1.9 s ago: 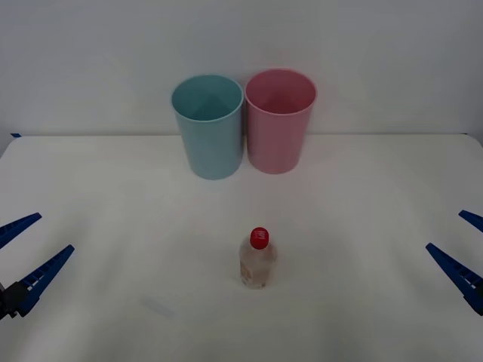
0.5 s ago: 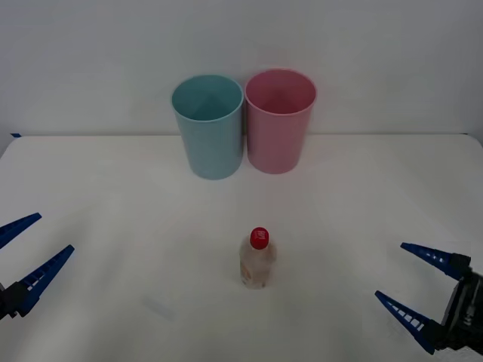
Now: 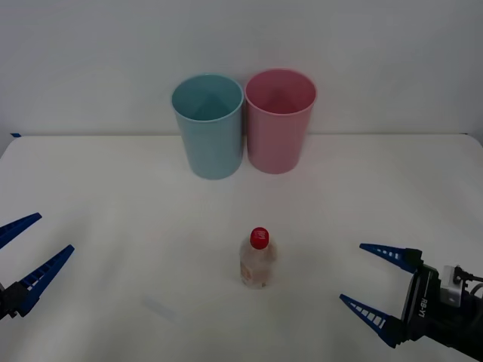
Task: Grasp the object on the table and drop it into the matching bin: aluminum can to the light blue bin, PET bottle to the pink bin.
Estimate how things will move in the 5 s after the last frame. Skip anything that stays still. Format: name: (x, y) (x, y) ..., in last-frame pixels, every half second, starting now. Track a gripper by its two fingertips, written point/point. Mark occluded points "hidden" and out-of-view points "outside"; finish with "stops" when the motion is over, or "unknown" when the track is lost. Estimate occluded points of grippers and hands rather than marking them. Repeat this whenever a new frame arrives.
PET bottle with red cap: (257, 259) (257, 259) (257, 259) (257, 259) (257, 259) (258, 256) (261, 253) (280, 248) (313, 233) (355, 193) (386, 136)
robot's right gripper: (347, 296)/(365, 250) (318, 294)/(334, 248) (287, 286)/(304, 242) (263, 285)/(281, 242) (244, 281)/(264, 239) (242, 276)/(258, 241) (248, 260)/(252, 253) (261, 254)/(265, 246) (295, 243)/(300, 235) (329, 203)/(334, 196) (358, 148)/(364, 143)

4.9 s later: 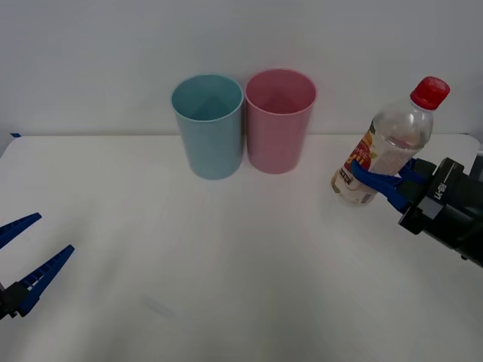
PET bottle with red cap: (387, 144) (377, 86) (337, 59) (310, 43) (289, 36) (282, 41) (273, 110) (273, 122) stops
robot's right gripper: (357, 157)/(363, 151) (351, 102)/(357, 97) (317, 75)/(323, 70) (294, 53)/(300, 50) (276, 48)/(283, 46) (266, 49)/(282, 44) (260, 48)/(297, 34) (285, 79)/(318, 55) (327, 149)/(352, 114) (380, 227)/(399, 178) (422, 285)/(441, 235)

